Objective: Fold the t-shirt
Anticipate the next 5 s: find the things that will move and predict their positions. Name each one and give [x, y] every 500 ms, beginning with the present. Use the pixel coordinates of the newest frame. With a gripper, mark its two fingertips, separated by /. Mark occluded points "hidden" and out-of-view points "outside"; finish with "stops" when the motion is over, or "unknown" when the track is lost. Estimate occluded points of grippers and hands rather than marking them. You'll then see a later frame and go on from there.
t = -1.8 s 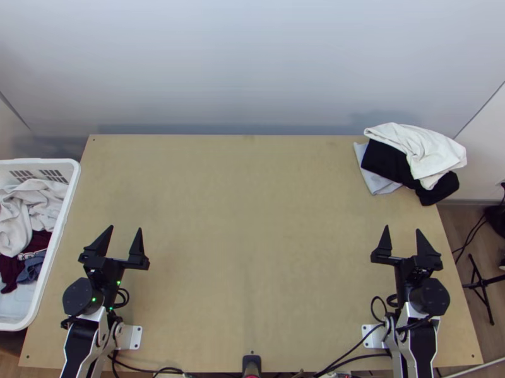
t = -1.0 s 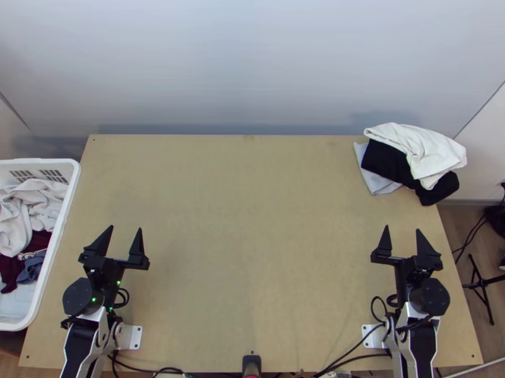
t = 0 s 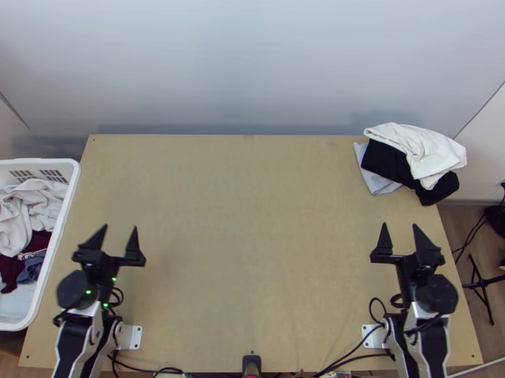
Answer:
robot's left gripper: [108, 224]/[139, 227] [93, 205]/[127, 208] [89, 172]/[122, 172] [88, 171]/[121, 167] [35, 193]/[68, 184] [4, 198]/[34, 188] [1, 196]/[27, 187] [30, 211]/[51, 201] [38, 221]/[59, 211] [54, 222]/[63, 218] [40, 201]/[40, 201]
robot's right gripper: [384, 222]/[416, 224] [388, 204]/[423, 201] [355, 170]/[388, 161] [331, 152]/[362, 146] [293, 144]/[320, 138] [264, 160]/[291, 150] [260, 181]/[286, 168] [258, 184]/[284, 171] [263, 190]/[288, 175] [264, 193]/[289, 178] [268, 195]/[292, 180]

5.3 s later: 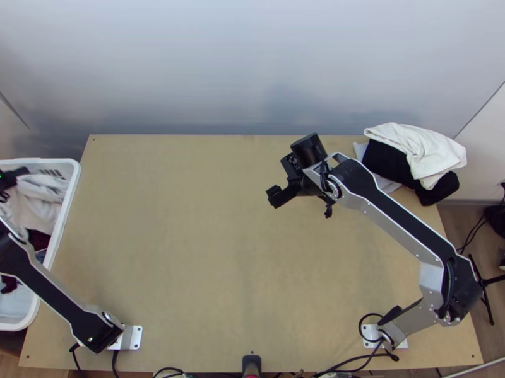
white long-sleeved shirt: [26, 206] [31, 191] [68, 189] [114, 191] [160, 193] [199, 196] [207, 197] stops
robot's left gripper: [14, 181]/[14, 181] [2, 142]/[2, 142] [58, 120]/[58, 120] [169, 140]/[169, 140] [252, 176]/[252, 176] [282, 151]/[282, 151] [218, 190]/[229, 190] [177, 200]/[199, 199] [149, 211]/[171, 211] [143, 229]/[166, 229] [136, 236]/[160, 235]
robot's right gripper: [268, 193]/[293, 177] [275, 186]/[301, 171] [295, 196]/[322, 184] [313, 219]/[339, 209] [339, 218]/[366, 215] [348, 218]/[375, 219] [339, 219]/[366, 218] [318, 220]/[343, 217] [300, 209]/[324, 207] [280, 205]/[302, 199] [276, 195]/[297, 189]

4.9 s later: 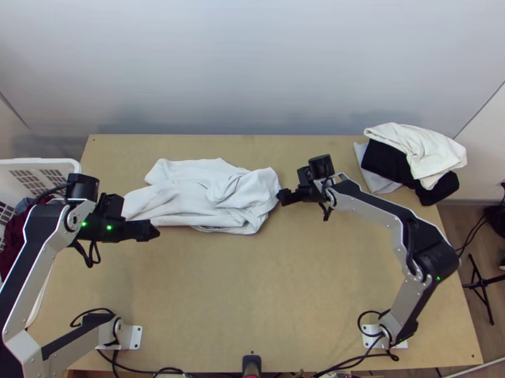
white long-sleeved shirt: [204, 197] [203, 197] [202, 197] [201, 197] [204, 196] [205, 191] [207, 185] [210, 179] [214, 174] [217, 162] [220, 150]
robot's left gripper: [137, 236]/[160, 235] [135, 239]/[159, 238] [137, 241]/[160, 239] [137, 241]/[160, 239] [139, 235]/[162, 233] [154, 230]/[176, 231] [184, 218]/[207, 227] [199, 205]/[222, 215] [208, 196]/[219, 201] [195, 180]/[195, 180] [140, 139]/[140, 139]
robot's right gripper: [276, 195]/[297, 190] [271, 196]/[292, 190] [260, 199]/[281, 191] [264, 200]/[266, 199] [284, 187]/[284, 187] [283, 163]/[284, 163] [272, 115]/[273, 115] [279, 88]/[280, 88] [280, 87]/[280, 87] [292, 86]/[293, 86] [336, 57]/[337, 57]

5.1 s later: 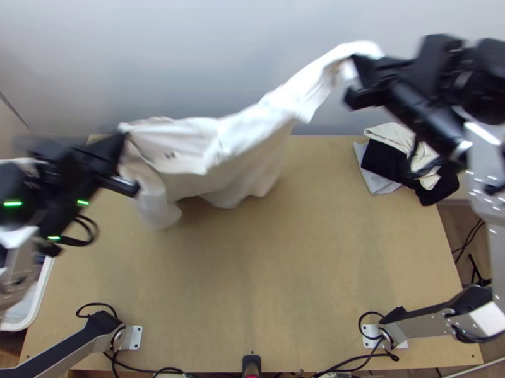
white long-sleeved shirt: [221, 148] [216, 159] [213, 193] [214, 205] [218, 210] [220, 211] [220, 212] [222, 210] [226, 211] stops
robot's left gripper: [126, 128]/[126, 128] [15, 75]/[15, 75] [100, 101]/[100, 101] [142, 110]/[142, 110] [135, 119]/[160, 120] [163, 162]/[192, 173] [190, 215]/[213, 235] [186, 222]/[207, 243] [185, 226]/[206, 246] [184, 230]/[205, 249] [180, 228]/[202, 245]
robot's right gripper: [351, 47]/[352, 47] [444, 42]/[445, 42] [376, 109]/[377, 109] [333, 120]/[334, 120] [328, 121]/[329, 121] [324, 141]/[324, 141] [326, 154]/[326, 154] [327, 127]/[327, 127] [350, 146]/[350, 146] [337, 150]/[351, 168] [325, 157]/[350, 165]

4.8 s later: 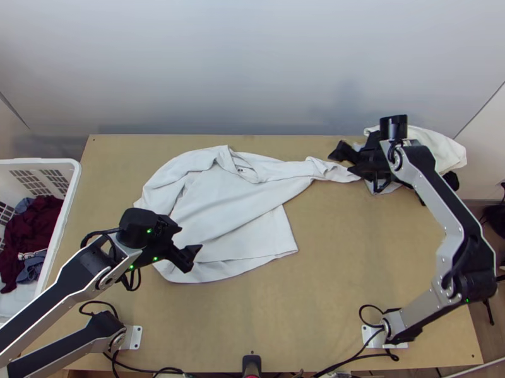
robot's left gripper: [182, 229]/[203, 247] [171, 226]/[194, 241] [164, 226]/[188, 240] [161, 224]/[186, 238] [161, 224]/[185, 237] [163, 223]/[187, 236] [165, 222]/[189, 236] [167, 223]/[191, 237] [167, 225]/[191, 238] [166, 226]/[190, 240] [164, 228]/[188, 242]
robot's right gripper: [329, 155]/[350, 169] [324, 156]/[351, 153] [316, 173]/[338, 163] [314, 176]/[336, 167] [311, 172]/[332, 163] [316, 169]/[335, 162] [317, 169]/[336, 162] [321, 166]/[343, 160] [318, 163]/[339, 157] [319, 165]/[329, 161] [320, 169]/[334, 164]

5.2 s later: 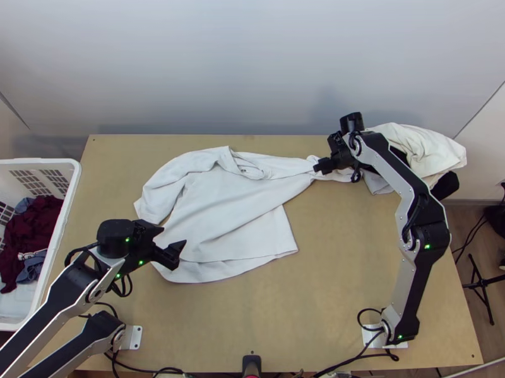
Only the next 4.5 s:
robot's left gripper: [164, 228]/[187, 242] [163, 229]/[187, 242] [162, 229]/[186, 242] [173, 237]/[195, 250] [216, 250]/[233, 267] [250, 246]/[266, 266] [262, 244]/[279, 263] [265, 242]/[283, 260] [265, 241]/[281, 259] [273, 250]/[276, 254]
robot's right gripper: [322, 168]/[334, 164] [323, 169]/[333, 165] [327, 167]/[329, 166] [329, 158]/[329, 158] [328, 155]/[329, 154] [329, 150]/[330, 150] [331, 148]/[331, 148] stops

